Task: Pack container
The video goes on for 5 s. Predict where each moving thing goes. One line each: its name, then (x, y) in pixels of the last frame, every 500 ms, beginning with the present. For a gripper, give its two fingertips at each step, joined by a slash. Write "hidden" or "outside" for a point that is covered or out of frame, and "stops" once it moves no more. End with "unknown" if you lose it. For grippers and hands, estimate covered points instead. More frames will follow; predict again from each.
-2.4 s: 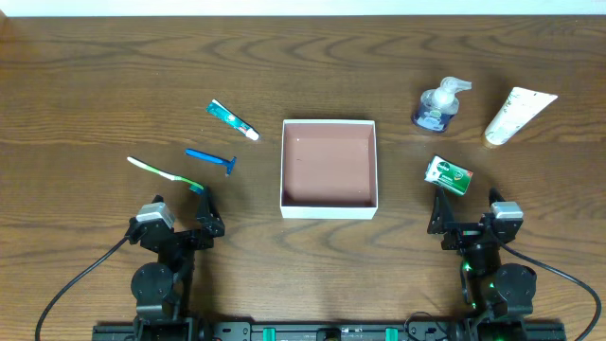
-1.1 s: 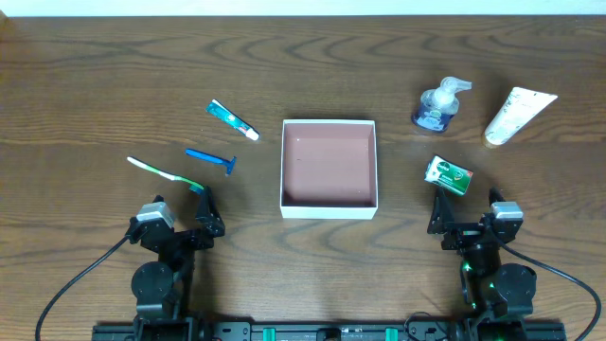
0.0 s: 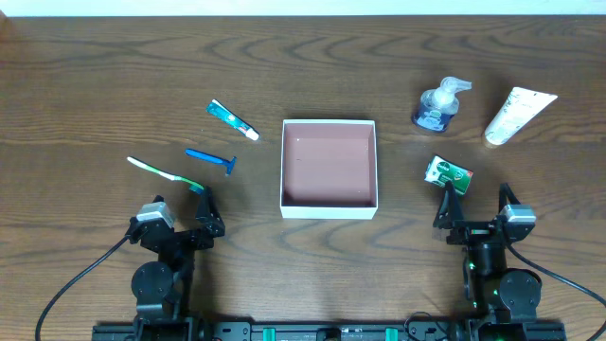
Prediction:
white lotion tube: (517, 115) (517, 115) (517, 115) (517, 115) (517, 115) (517, 115) (519, 113) (521, 110) (515, 108) (527, 103) (443, 101)
right gripper: (449, 183)/(505, 184) (454, 134)/(516, 133) (437, 103)/(502, 105) (460, 89)/(517, 110) (500, 84)/(546, 117) (505, 90)/(545, 119) (515, 97)/(536, 113) (519, 98)/(534, 111) (514, 96)/(529, 109) (527, 92)/(540, 107) (452, 92)/(465, 105)

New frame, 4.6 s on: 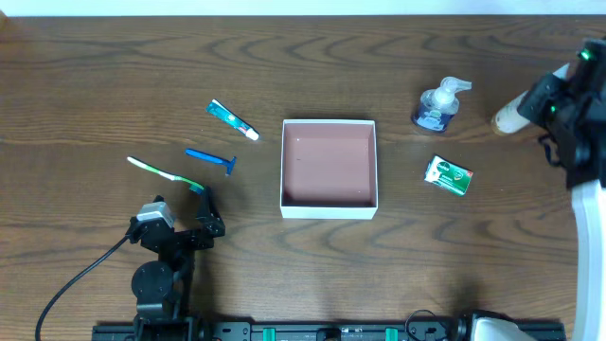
white lotion tube: (530, 101) (423, 102) (340, 116) (303, 123) (299, 124) (298, 124) (297, 123) (299, 127) stops
right gripper: (531, 91)/(544, 107) (432, 93)/(446, 105) (338, 111)/(353, 114) (295, 121)/(312, 120) (290, 123)/(307, 122) (288, 123)/(305, 122) (287, 122)/(305, 121) (283, 123)/(315, 120) (282, 124)/(321, 120) (281, 124)/(325, 122) (279, 121)/(327, 127)

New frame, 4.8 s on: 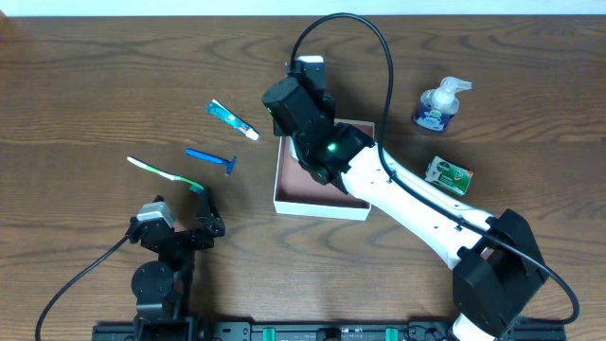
right gripper: (279, 122)/(327, 125) (279, 118)/(328, 129) (276, 120)/(328, 124) (323, 125)/(387, 130) (402, 107)/(460, 132) (433, 93)/(483, 116) (421, 94)/(468, 114) (425, 92)/(469, 111) (428, 92)/(466, 108) (431, 93)/(458, 104) (433, 93)/(453, 100)

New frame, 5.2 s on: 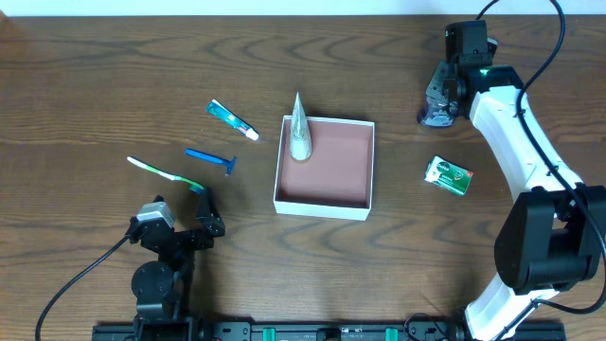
blue soap pump bottle: (442, 102) (430, 89) (417, 76) (380, 92) (355, 117) (332, 133) (321, 139) stops
right gripper: (435, 92)/(454, 99) (427, 78)/(444, 87) (419, 63)/(434, 75) (379, 80)/(394, 91) (350, 105)/(367, 110) (324, 123)/(342, 126) (312, 130)/(330, 134) (312, 133)/(331, 137) (311, 133)/(334, 139) (307, 134)/(342, 144) (313, 130)/(349, 144)

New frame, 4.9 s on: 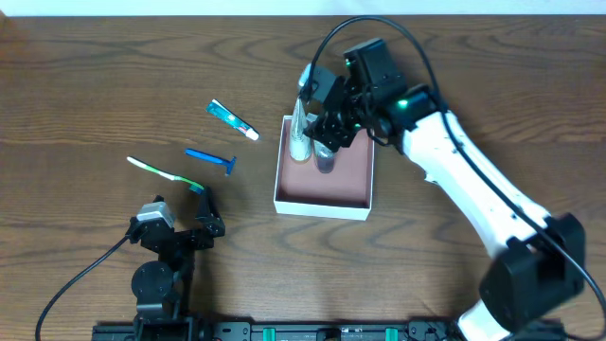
right gripper: (306, 132)/(342, 143) (351, 130)/(389, 149) (419, 146)/(469, 161) (426, 160)/(472, 184) (423, 160)/(470, 177) (421, 166)/(470, 179) (422, 167)/(469, 181) (423, 168)/(469, 183) (423, 166)/(468, 180) (423, 163)/(467, 176) (423, 161)/(466, 171)

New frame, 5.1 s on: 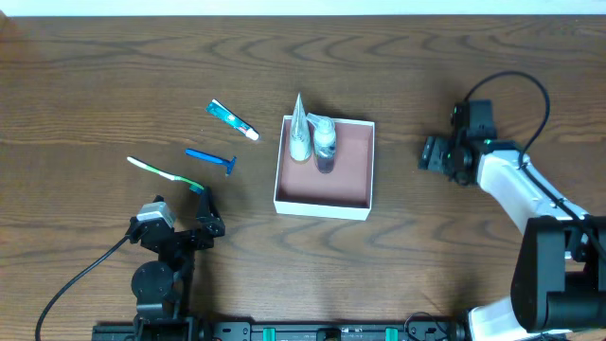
green soap bar pack: hidden (434, 102) (348, 132) (314, 171) (306, 176) (301, 178) (296, 180) (289, 179) (284, 177) (286, 173) (294, 176)
right gripper: (423, 160)/(466, 170) (412, 107)/(457, 110) (333, 147)/(370, 128) (305, 189)/(332, 160) (299, 194)/(320, 162) (297, 197)/(313, 163) (295, 199)/(306, 163) (290, 199)/(299, 162) (286, 197)/(294, 160) (287, 195)/(297, 156) (288, 196)/(298, 153)

